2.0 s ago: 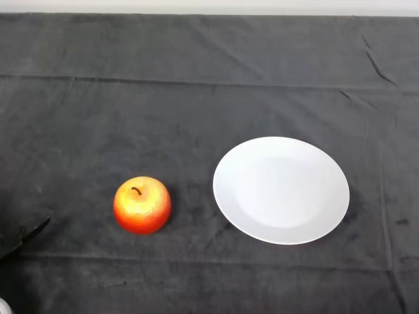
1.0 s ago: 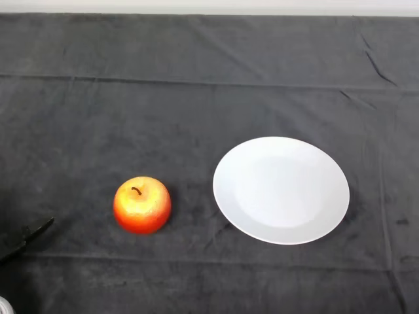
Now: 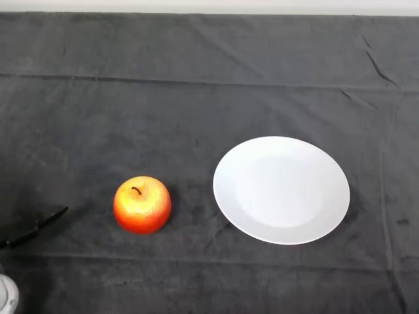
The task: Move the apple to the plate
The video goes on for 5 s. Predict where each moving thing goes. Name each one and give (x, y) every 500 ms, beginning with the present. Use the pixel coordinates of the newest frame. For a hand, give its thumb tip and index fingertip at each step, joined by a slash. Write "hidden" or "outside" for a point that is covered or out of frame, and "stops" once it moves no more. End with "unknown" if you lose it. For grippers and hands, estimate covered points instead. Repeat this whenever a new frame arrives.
red-yellow apple: (142, 205) (142, 205) (142, 205) (147, 201) (144, 197) (145, 198) (145, 198) (149, 190) (155, 182) (168, 158) (194, 167)
black robot hand: (67, 208)/(0, 128) (82, 190)/(0, 101) (119, 191)/(0, 84) (150, 203)/(54, 86) (174, 221)/(99, 92) (168, 237)/(99, 116) (168, 234)/(104, 114) (174, 215)/(160, 154) (177, 209)/(167, 147) (192, 187)/(183, 120) (217, 198)/(211, 130)

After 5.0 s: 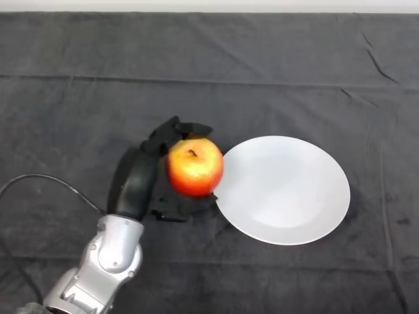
red-yellow apple: (194, 167) (233, 188) (253, 184) (261, 202) (267, 200) (266, 195) (261, 195) (263, 195) (260, 194) stops
black robot hand: (217, 198)/(211, 130) (251, 222)/(254, 152) (270, 219)/(278, 150) (276, 237)/(285, 170) (282, 234)/(293, 168) (282, 235)/(271, 120) (274, 234)/(262, 113) (217, 201)/(185, 60) (169, 156)/(98, 7) (100, 156)/(0, 23) (51, 147)/(0, 33)

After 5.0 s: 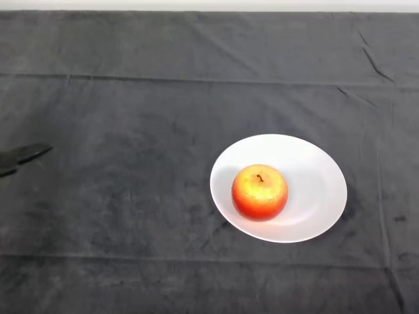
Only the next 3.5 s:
black robot hand: (51, 147)/(0, 33) (5, 144)/(0, 43) outside outside outside outside outside outside

